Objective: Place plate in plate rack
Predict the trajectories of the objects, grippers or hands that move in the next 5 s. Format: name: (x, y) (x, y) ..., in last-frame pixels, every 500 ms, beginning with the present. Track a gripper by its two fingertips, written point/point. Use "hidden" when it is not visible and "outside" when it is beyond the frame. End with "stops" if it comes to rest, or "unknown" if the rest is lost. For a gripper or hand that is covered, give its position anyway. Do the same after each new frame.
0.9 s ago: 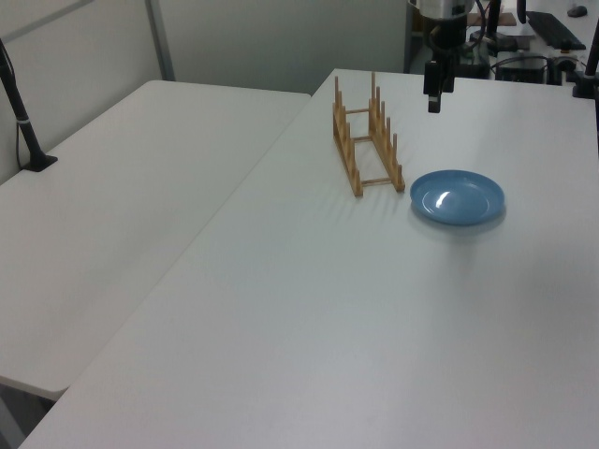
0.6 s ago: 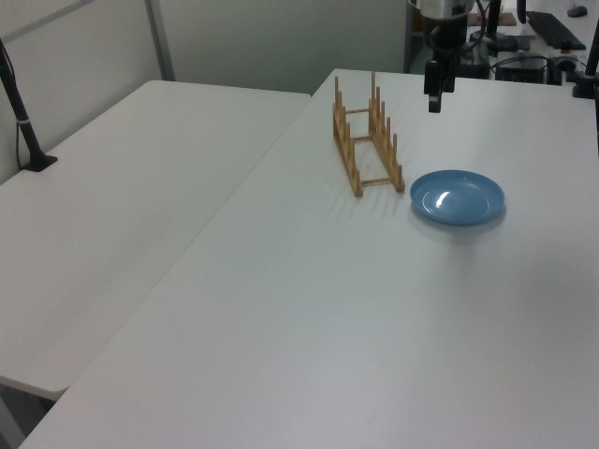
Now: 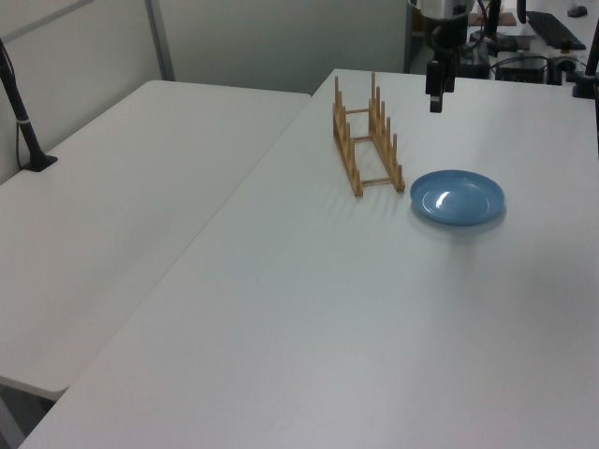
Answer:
blue plate: (458, 197) (458, 197) (458, 197) (458, 197) (458, 197) (458, 198) (459, 199) (460, 199) (443, 169) (419, 122) (408, 76)
gripper: (448, 93)/(436, 111) (448, 111)/(440, 129) (451, 129)/(448, 145) (453, 156)/(452, 170) (455, 170)/(456, 181) (455, 175)/(456, 180) (456, 176)/(457, 179) (456, 175)/(456, 176) (445, 146)/(445, 147) (414, 88)/(414, 89) (411, 25)/(411, 27)

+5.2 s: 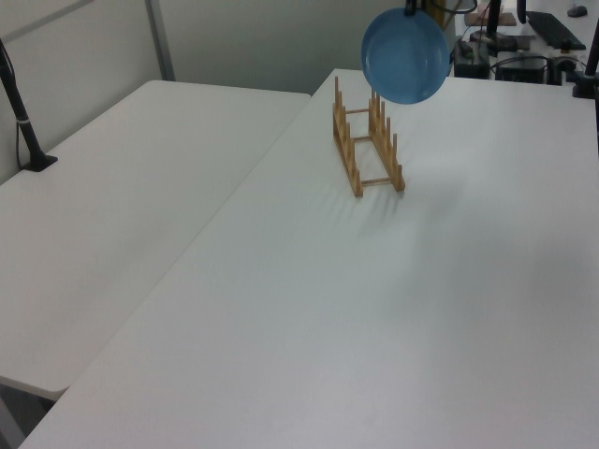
blue plate: (405, 56) (400, 35) (395, 21) (384, 27) (371, 42) (365, 59) (362, 73) (358, 79) stops
gripper: (410, 10)/(410, 12) outside outside outside (381, 5)/(380, 7) (376, 19)/(375, 21) (372, 26)/(369, 36) (372, 18)/(363, 43) (354, 56)/(335, 88) (363, 110)/(338, 132) (412, 97)/(391, 114)

